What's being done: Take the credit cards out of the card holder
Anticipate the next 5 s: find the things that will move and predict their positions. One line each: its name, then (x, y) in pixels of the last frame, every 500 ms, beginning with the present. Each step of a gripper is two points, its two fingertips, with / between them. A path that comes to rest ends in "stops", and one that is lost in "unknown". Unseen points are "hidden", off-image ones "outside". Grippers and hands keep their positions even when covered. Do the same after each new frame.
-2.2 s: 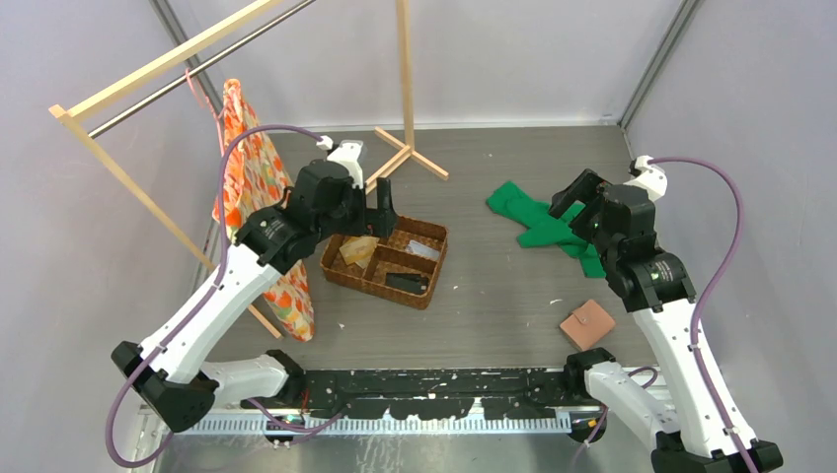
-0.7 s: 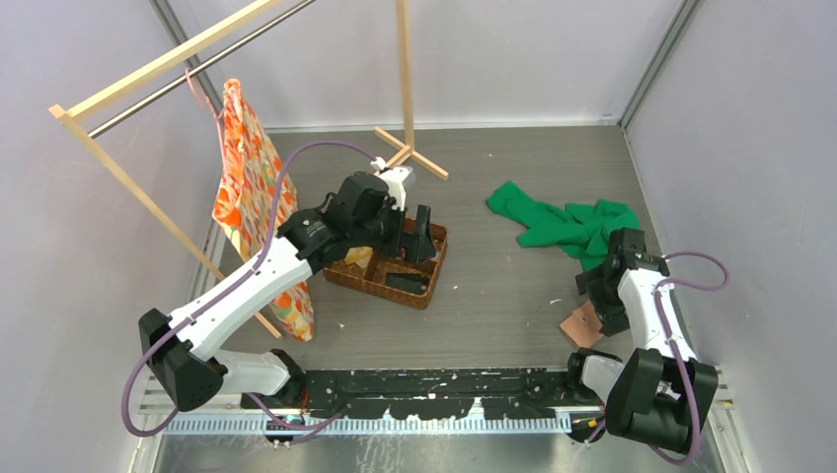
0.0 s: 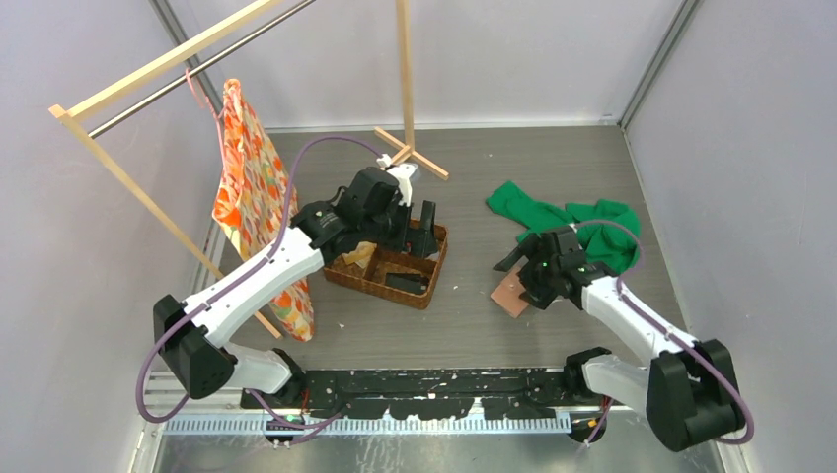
tan leather card holder: (515, 293) (514, 292) (514, 291) (514, 292) (514, 293) (514, 291) (513, 289) (507, 289) (499, 289) stops
robot's left gripper: (401, 238)/(437, 247) (425, 243)/(461, 254) (475, 266)/(508, 289) (503, 281)/(519, 298) (505, 282)/(519, 297) (509, 283)/(517, 292) (509, 277)/(509, 278) (493, 271)/(493, 271) (498, 265)/(498, 266) (485, 268)/(486, 268) (458, 257)/(459, 257)
robot's right gripper: (497, 268)/(520, 294) (524, 262)/(548, 289) (539, 290)/(554, 319) (545, 289)/(557, 321) (544, 289)/(556, 321) (544, 289)/(556, 320) (543, 288)/(556, 320) (544, 278)/(559, 309) (544, 273)/(560, 303) (533, 279)/(548, 310) (508, 262)/(524, 294)

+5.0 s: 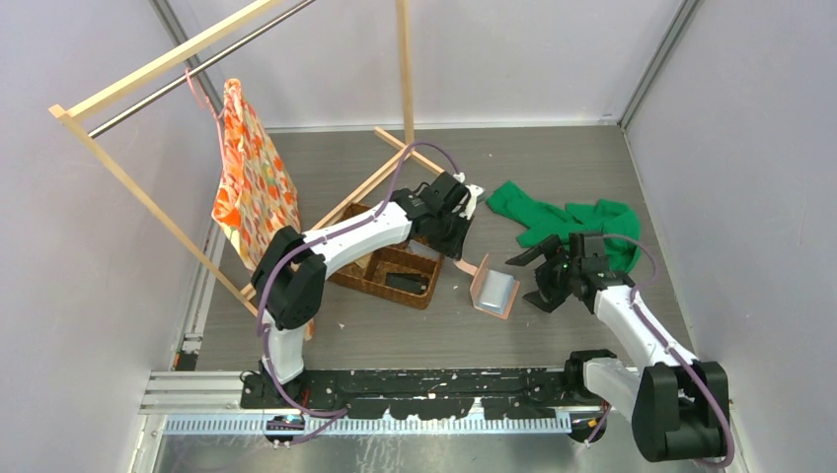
tan leather card holder: (493, 289) (491, 288) (489, 287) (490, 288) (498, 295) (519, 308) (534, 315) (519, 290) (511, 284) stops
robot's left gripper: (459, 257)/(459, 257) (455, 257)/(456, 258) (452, 261)/(452, 262) (456, 265)/(457, 265) (505, 271)/(506, 271) (555, 299)/(555, 299) (516, 272)/(516, 272) (483, 246)/(483, 246) (473, 252)/(473, 252) (473, 254)/(473, 254) (472, 265)/(473, 265)
robot's right gripper: (509, 262)/(524, 294) (496, 266)/(511, 296) (492, 263)/(506, 292) (492, 266)/(508, 295) (550, 263)/(566, 297) (584, 266)/(601, 305) (580, 266)/(599, 303) (542, 280)/(554, 301) (525, 280)/(536, 301) stops

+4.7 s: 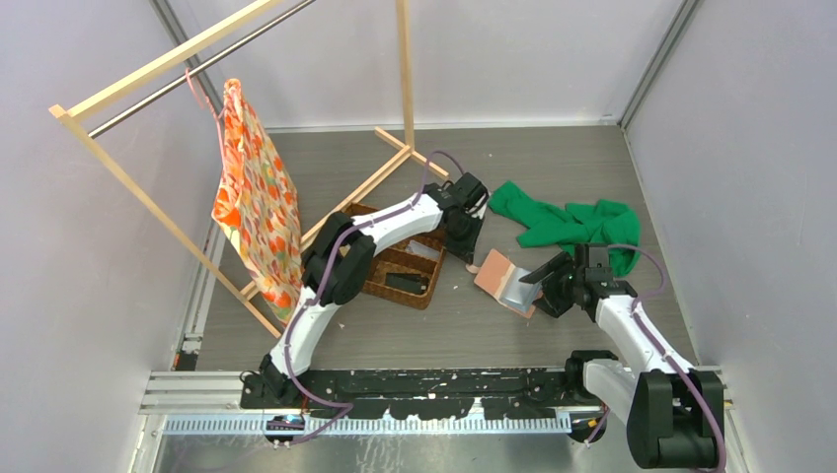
robot's left gripper: (471, 263)/(472, 263) (472, 265)/(473, 265) (468, 259)/(478, 262) (500, 240)/(514, 244) (490, 272)/(500, 274) (486, 279)/(496, 280) (486, 280)/(496, 282) (491, 283)/(500, 285) (503, 295)/(512, 298) (493, 286)/(503, 288) (488, 284)/(497, 286)
robot's right gripper: (522, 279)/(534, 300) (526, 277)/(542, 301) (527, 276)/(542, 300) (531, 277)/(548, 302) (527, 271)/(542, 294) (524, 272)/(537, 296) (521, 274)/(534, 297) (533, 270)/(546, 294) (544, 283)/(558, 308) (538, 271)/(553, 295) (534, 267)/(549, 290)

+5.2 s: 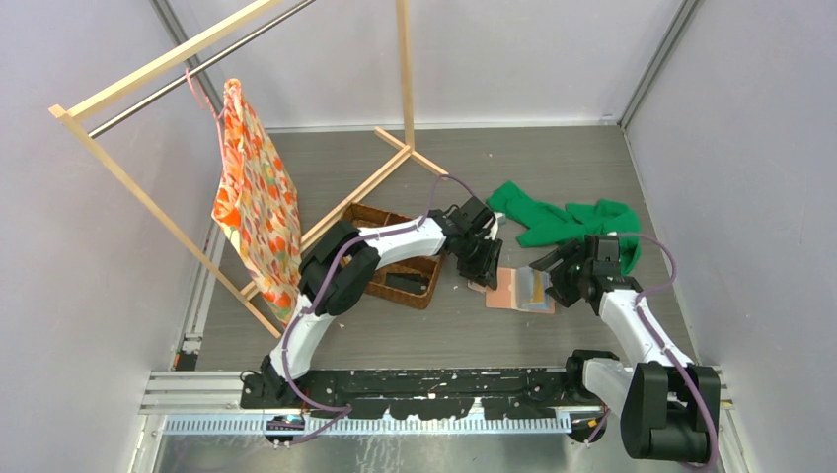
robot's left gripper: (487, 286)/(497, 288) (487, 286)/(496, 288) (487, 286)/(496, 288) (480, 283)/(490, 286) (480, 273)/(491, 276) (465, 253)/(477, 255) (495, 275)/(506, 276) (505, 279)/(508, 279) (501, 281)/(504, 281) (496, 279)/(500, 279) (492, 280)/(501, 280)
robot's right gripper: (532, 265)/(546, 288) (528, 263)/(541, 287) (523, 254)/(532, 279) (521, 262)/(530, 286) (523, 263)/(533, 288) (493, 261)/(506, 283) (540, 245)/(554, 268) (531, 264)/(537, 276) (544, 270)/(552, 280) (537, 275)/(544, 286) (531, 287)/(537, 298)

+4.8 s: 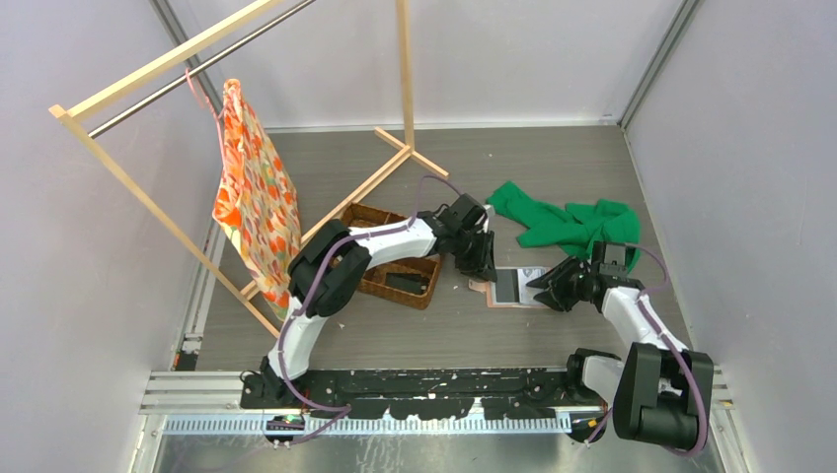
robot's left gripper: (489, 279)/(496, 279) (503, 284)/(516, 284) (511, 285)/(525, 282) (512, 284)/(525, 281) (508, 286)/(518, 284) (509, 285)/(517, 282) (512, 284)/(520, 282) (511, 284)/(520, 282) (511, 284)/(520, 282) (511, 284)/(516, 282) (511, 284)/(511, 283)
robot's right gripper: (529, 284)/(535, 295) (540, 266)/(548, 278) (538, 269)/(546, 280) (536, 271)/(543, 282) stops

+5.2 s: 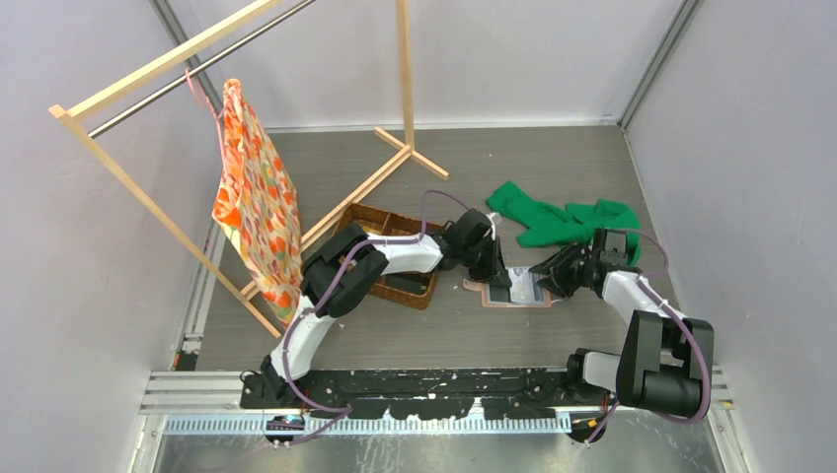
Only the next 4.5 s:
robot's left gripper: (508, 283)/(508, 283) (499, 283)/(499, 283) (491, 284)/(492, 284) (484, 286)/(485, 285) (480, 285)/(481, 285) (477, 285)/(478, 285) (479, 284)/(480, 284) (485, 282)/(485, 282) (490, 278)/(496, 278) (478, 282)/(492, 280)
robot's right gripper: (531, 270)/(538, 282) (529, 271)/(536, 282) (528, 273)/(534, 284) (528, 273)/(534, 284) (528, 276)/(536, 288) (529, 271)/(538, 283) (509, 274)/(519, 285) (504, 274)/(511, 283) (505, 281)/(510, 287) (505, 282)/(510, 289)

